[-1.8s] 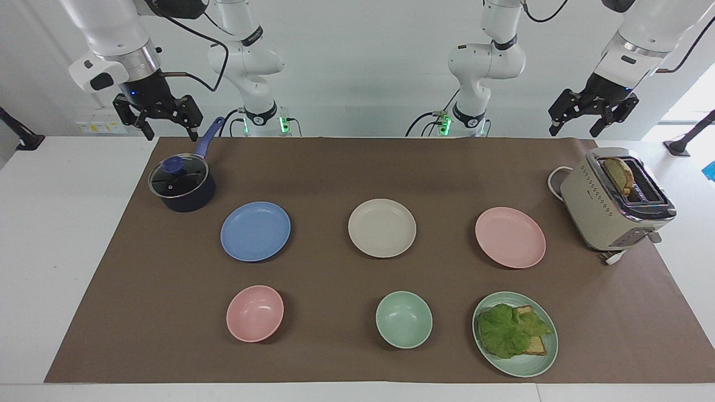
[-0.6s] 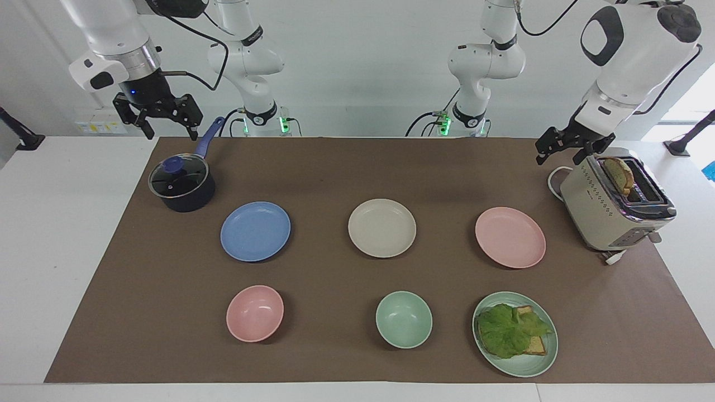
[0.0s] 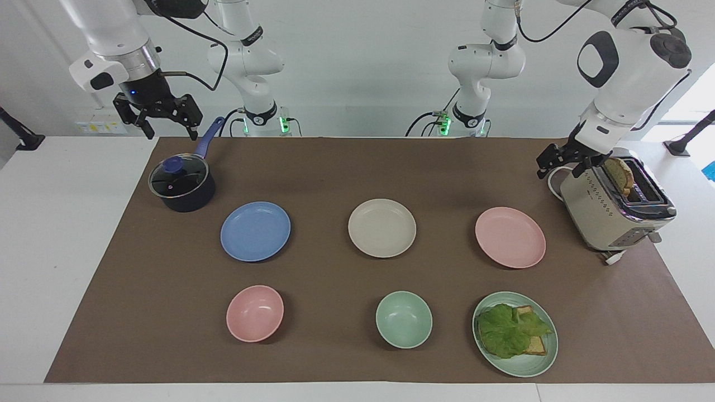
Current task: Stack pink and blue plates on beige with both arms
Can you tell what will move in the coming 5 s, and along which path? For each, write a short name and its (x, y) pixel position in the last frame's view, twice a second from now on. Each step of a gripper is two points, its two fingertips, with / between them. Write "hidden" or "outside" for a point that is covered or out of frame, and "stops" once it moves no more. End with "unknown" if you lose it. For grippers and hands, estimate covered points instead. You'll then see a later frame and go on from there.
pink plate: (511, 237) (511, 237) (511, 237) (511, 237) (502, 220) (496, 212) (433, 207) (391, 214) (384, 220) (383, 224) (383, 227)
robot's left gripper: (536, 196)/(567, 194) (528, 224)/(556, 221) (524, 227)/(550, 223) (531, 228)/(535, 227) (533, 210)/(534, 210) (501, 198)/(503, 198) (449, 198)/(451, 198) (419, 210)/(421, 210) (413, 214)/(414, 214) (406, 215)/(424, 216) (428, 220)/(456, 218)
robot's right gripper: (153, 135)/(194, 136) (154, 135)/(194, 137) (154, 135)/(194, 136) (154, 135)/(194, 136) (154, 135)/(194, 136) (154, 135)/(194, 136) (154, 135)/(194, 136) (155, 135)/(195, 136) (155, 135)/(195, 136) (156, 136)/(196, 137) (170, 166)/(207, 167)

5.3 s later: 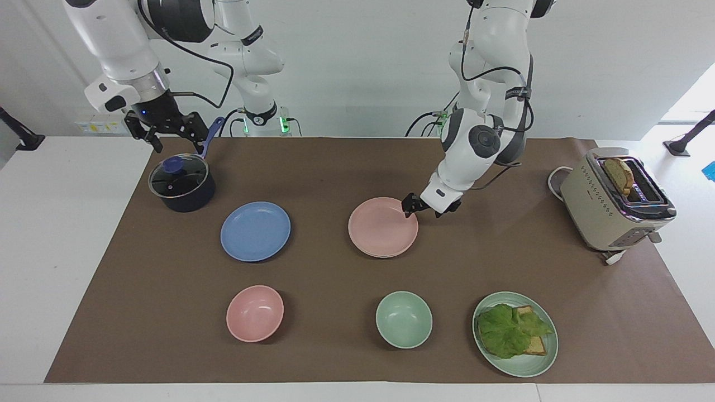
blue plate: (256, 231) (256, 231) (256, 231) (256, 231) (257, 232) (248, 218) (256, 203) (311, 204) (366, 215) (381, 221) (380, 224)
robot's left gripper: (472, 223)/(500, 220) (519, 218)/(549, 215) (541, 191)/(574, 189) (553, 169)/(589, 167) (556, 158)/(593, 157) stops
robot's right gripper: (178, 184)/(213, 185) (189, 214)/(222, 215) (207, 233)/(237, 233) (215, 233)/(234, 233) (223, 234)/(225, 233) (211, 222)/(212, 222) (231, 202)/(233, 202) (318, 207)/(319, 206) (347, 216)/(348, 216) (354, 219)/(355, 219) (346, 223)/(347, 223)

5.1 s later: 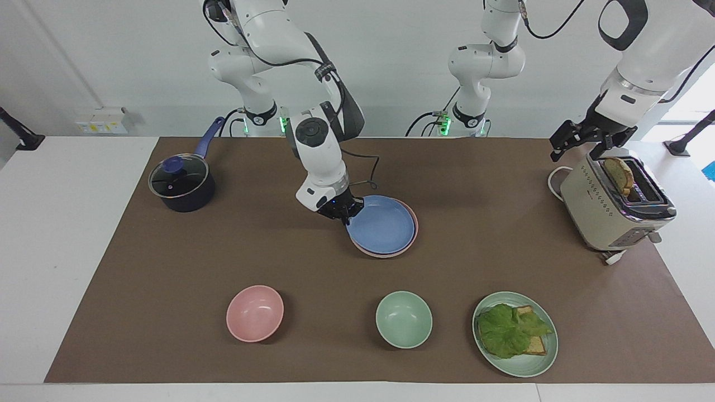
robot's right gripper: (346, 223)/(347, 223) (348, 225)/(350, 225) (348, 225)/(350, 225) (335, 227)/(361, 224) (272, 227)/(306, 227) (228, 199)/(265, 201) (187, 177)/(223, 181) (170, 158)/(207, 163) (147, 139)/(184, 143) (151, 135)/(189, 139) (154, 129)/(194, 132)

